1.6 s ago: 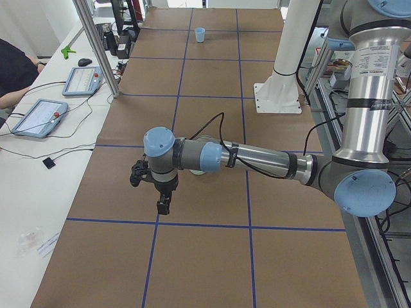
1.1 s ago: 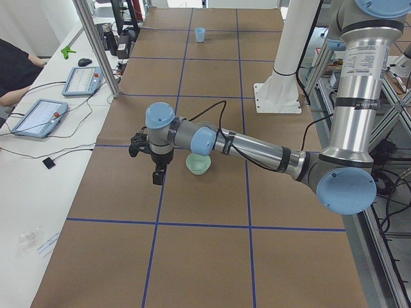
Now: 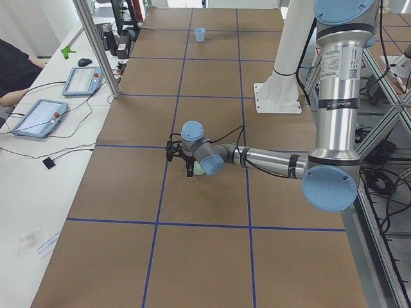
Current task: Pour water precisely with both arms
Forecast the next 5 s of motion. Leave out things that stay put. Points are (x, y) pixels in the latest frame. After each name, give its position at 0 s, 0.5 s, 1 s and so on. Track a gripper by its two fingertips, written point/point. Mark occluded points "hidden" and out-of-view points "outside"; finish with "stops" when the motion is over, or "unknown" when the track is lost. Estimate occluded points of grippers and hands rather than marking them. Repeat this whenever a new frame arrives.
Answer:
pale green bowl: (198, 164) (198, 164) (198, 164) hidden hidden (179, 94) (185, 87) (191, 84) (193, 88) (195, 92) (195, 93)
robot's left gripper: (189, 175)/(189, 158) (194, 179)/(195, 162) (199, 180)/(199, 165) (201, 173)/(201, 170) (199, 157)/(199, 156) (187, 117)/(186, 116) (190, 93)/(190, 93) (195, 94)/(195, 94) (198, 100)/(198, 100) (198, 101)/(197, 98) (190, 91)/(186, 79)

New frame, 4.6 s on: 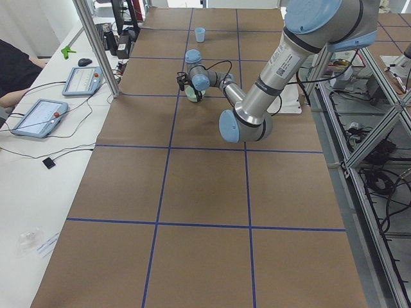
robot's left gripper: (198, 100)/(196, 95) (188, 88)/(183, 76) (185, 83)/(180, 71) (186, 85)/(181, 72) (187, 86)/(181, 73) (187, 89)/(182, 77) stops
robot's right gripper: (202, 5)/(203, 1) (202, 4)/outside (209, 7)/(210, 2) (211, 18)/(214, 12) (211, 28)/(215, 22) (210, 31)/(213, 25) (207, 35)/(211, 27) (205, 38)/(209, 31) (204, 41)/(207, 34) (204, 42)/(207, 34) (201, 39)/(204, 31)

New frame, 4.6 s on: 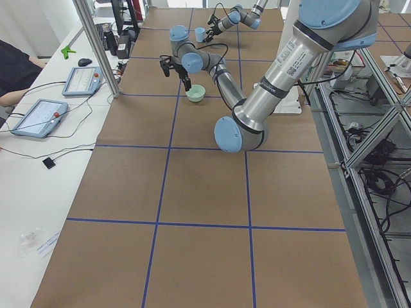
light blue cup: (200, 35) (200, 35) (200, 35) (199, 34) (197, 33) (190, 30) (183, 27) (180, 32) (181, 46) (187, 56) (195, 63)
robot's left gripper: (187, 91)/(182, 79) (187, 91)/(182, 79) (187, 91)/(182, 79) (187, 91)/(182, 79) (187, 91)/(182, 79) (187, 90)/(182, 78) (186, 89)/(181, 76) (181, 97)/(178, 84) (176, 117)/(177, 104) (174, 126)/(175, 113) (173, 128)/(174, 115)
robot's right gripper: (204, 41)/(206, 34) (201, 39)/(204, 31) (199, 39)/(203, 31) (198, 40)/(201, 32) (196, 39)/(199, 32) (192, 34)/(195, 28) (184, 32)/(185, 26) (175, 33)/(173, 27) (180, 51)/(175, 45) (189, 64)/(184, 59) (199, 72)/(192, 66)

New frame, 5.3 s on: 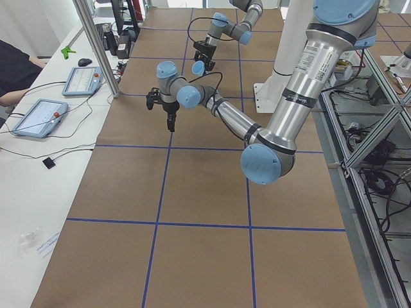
light blue cup: (199, 67) (201, 72) (202, 76) (203, 77) (203, 77) (204, 77) (203, 77) (198, 70) (189, 56) (181, 42) (184, 30)
robot's right gripper: (203, 75)/(196, 70) (206, 79)/(199, 73) (208, 83)/(200, 78) (210, 82)/(202, 77) (210, 82)/(202, 76) (211, 80)/(203, 74) (210, 80)/(202, 74) (208, 82)/(200, 76) (198, 70)/(192, 64) (183, 49)/(181, 42) (178, 32)/(180, 24)

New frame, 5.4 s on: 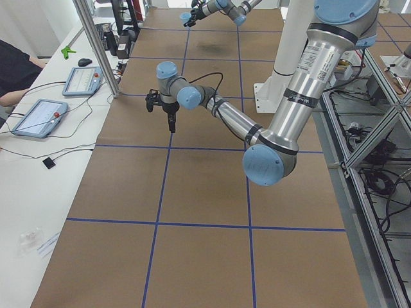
light blue cup: (186, 19) (189, 21) (192, 22) (195, 24) (197, 25) (199, 26) (201, 28) (202, 29) stops
robot's right gripper: (184, 26)/(186, 19) (189, 26)/(191, 20) (192, 28)/(193, 22) (193, 28)/(194, 23) (194, 30)/(196, 25) (197, 31)/(198, 26) (199, 33)/(200, 27) (200, 33)/(201, 28) stops

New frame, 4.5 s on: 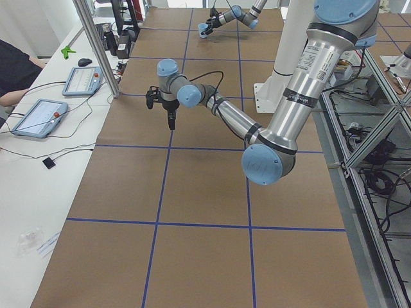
robot's left gripper: (173, 130)/(173, 116) (172, 129)/(173, 116) (173, 129)/(173, 116) (172, 129)/(173, 115) (173, 129)/(173, 115) (173, 129)/(173, 115) (173, 129)/(173, 115) (172, 125)/(172, 111) (179, 113)/(178, 100) (190, 102)/(188, 90) (194, 99)/(193, 87)
robot's right gripper: (201, 34)/(202, 27) (202, 33)/(203, 26) (205, 30)/(206, 23) (205, 30)/(206, 24) (205, 31)/(206, 25) (207, 29)/(208, 23) (211, 25)/(211, 19) (211, 24)/(211, 18) (207, 19)/(207, 16) (198, 10)/(199, 7) (198, 6)/(198, 2)

